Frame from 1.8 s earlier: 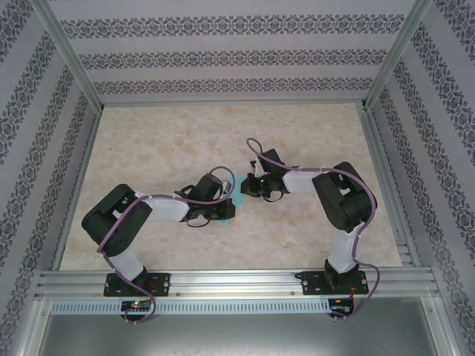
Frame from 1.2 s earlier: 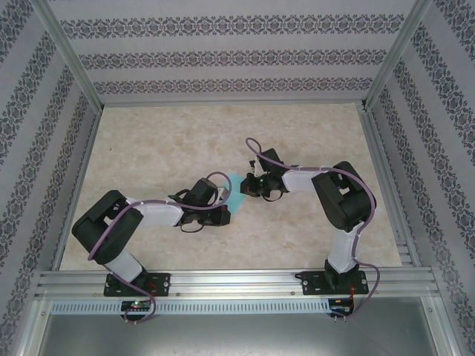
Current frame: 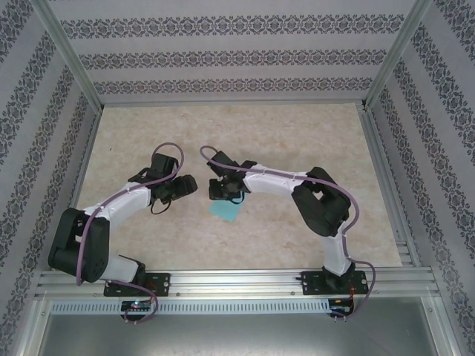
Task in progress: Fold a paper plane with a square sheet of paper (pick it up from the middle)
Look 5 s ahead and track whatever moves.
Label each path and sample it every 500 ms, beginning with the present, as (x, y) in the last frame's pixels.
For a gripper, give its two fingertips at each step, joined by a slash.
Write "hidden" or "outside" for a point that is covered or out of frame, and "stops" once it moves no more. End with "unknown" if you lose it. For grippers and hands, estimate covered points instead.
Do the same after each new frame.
robot's left gripper: (176, 195)/(192, 187) (177, 196)/(197, 187) (186, 201)/(206, 192) (205, 207)/(221, 200) (214, 212)/(231, 206) (218, 216)/(235, 210) (220, 215)/(237, 210) (226, 208)/(241, 205) (225, 203)/(241, 202) (223, 211)/(235, 210) (230, 203)/(240, 203)
robot's right gripper: (213, 196)/(218, 196) (223, 211)/(227, 210) (231, 180)/(240, 181) (237, 179)/(246, 181) (238, 178)/(246, 180) (238, 176)/(245, 179) stops

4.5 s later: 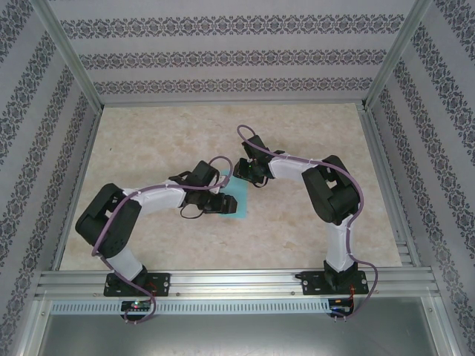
robot's left gripper: (223, 211)/(235, 210) (230, 203)/(240, 203) (233, 201)/(241, 201) (234, 200)/(238, 200) (233, 202)/(237, 202) (232, 204)/(236, 204) stops
robot's right gripper: (236, 175)/(243, 178) (236, 175)/(243, 178) (235, 179)/(242, 182) (244, 192)/(250, 194) (240, 194)/(246, 196) (239, 194)/(245, 196) (240, 196)/(245, 198) stops

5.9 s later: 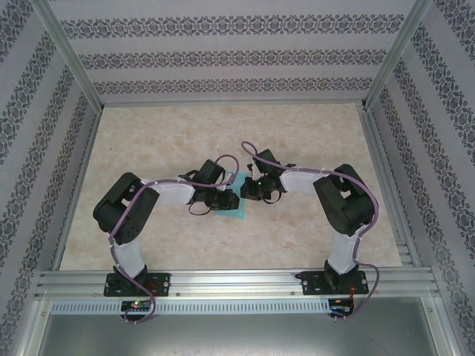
robot's left gripper: (234, 207)/(238, 207) (234, 207)/(237, 207) (234, 207)/(237, 207) (234, 206)/(237, 206) (233, 198)/(235, 198) (225, 197)/(228, 196) (217, 188)/(220, 187) (227, 195)/(228, 195) stops
robot's right gripper: (241, 196)/(242, 197) (242, 194)/(246, 195) (241, 194)/(242, 194) (242, 198)/(243, 198) (242, 198)/(243, 198) (242, 198)/(243, 198) (242, 198)/(243, 198) (242, 198)/(243, 198) (242, 197)/(243, 197) (237, 198)/(239, 197) (233, 209)/(235, 209)

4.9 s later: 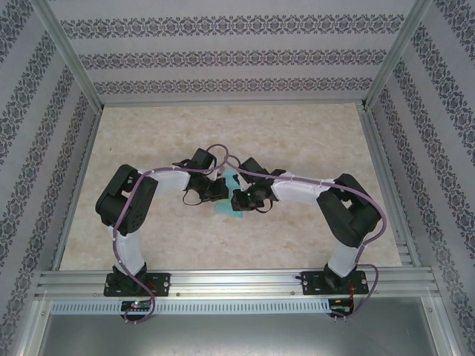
robot's right gripper: (234, 209)/(235, 208) (235, 212)/(237, 212) (235, 211)/(237, 211) (233, 210)/(235, 210) (237, 215)/(238, 215) (235, 209)/(237, 209) (232, 209)/(233, 209) (239, 219)/(240, 219) (230, 205)/(231, 205) (237, 214)/(238, 214) (239, 217)/(240, 217)

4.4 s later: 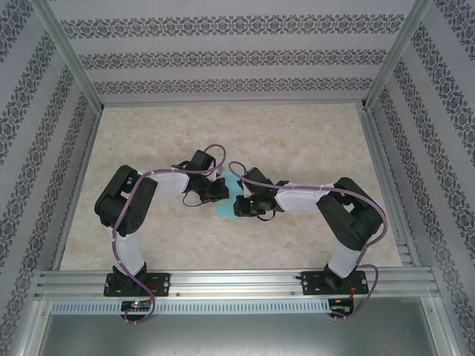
robot's left gripper: (228, 199)/(228, 199) (229, 199)/(230, 198) (232, 202)/(234, 201) (236, 207)/(236, 207) (235, 207)/(235, 207) (230, 200)/(230, 199) (223, 192)/(224, 192) (212, 183)/(215, 183) (200, 181)/(211, 178) (212, 195)/(222, 191) (216, 198)/(226, 194)
robot's right gripper: (236, 213)/(237, 213) (239, 217)/(240, 217) (239, 217)/(239, 217) (239, 217)/(239, 217) (240, 218)/(240, 218) (239, 218)/(240, 218) (237, 216)/(237, 216) (236, 216)/(238, 216) (231, 186)/(241, 187) (236, 193)/(246, 195) (236, 195)/(242, 196)

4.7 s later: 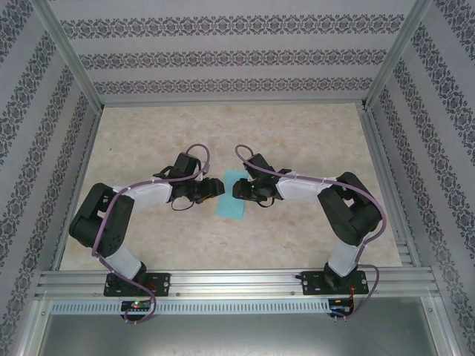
light blue paper sheet: (233, 194) (233, 194) (233, 194) (234, 194) (234, 194) (232, 184) (222, 160) (220, 157) (235, 170) (235, 172) (235, 178)
robot's left gripper: (214, 197)/(224, 192) (218, 200)/(227, 195) (221, 201)/(230, 196) (225, 199)/(232, 196) (228, 197)/(232, 196) (229, 192)/(229, 192) (221, 166)/(222, 166) (222, 170)/(222, 170) (234, 184)/(235, 185) (235, 182)/(248, 193) (198, 175)/(224, 175)
robot's right gripper: (235, 194)/(244, 196) (239, 196)/(242, 196) (243, 198)/(244, 198) (243, 198)/(244, 198) (243, 197)/(244, 198) (249, 175)/(267, 180) (279, 178)/(302, 188) (297, 184)/(320, 198) (315, 190)/(338, 206) (310, 191)/(333, 206) (279, 182)/(298, 190)

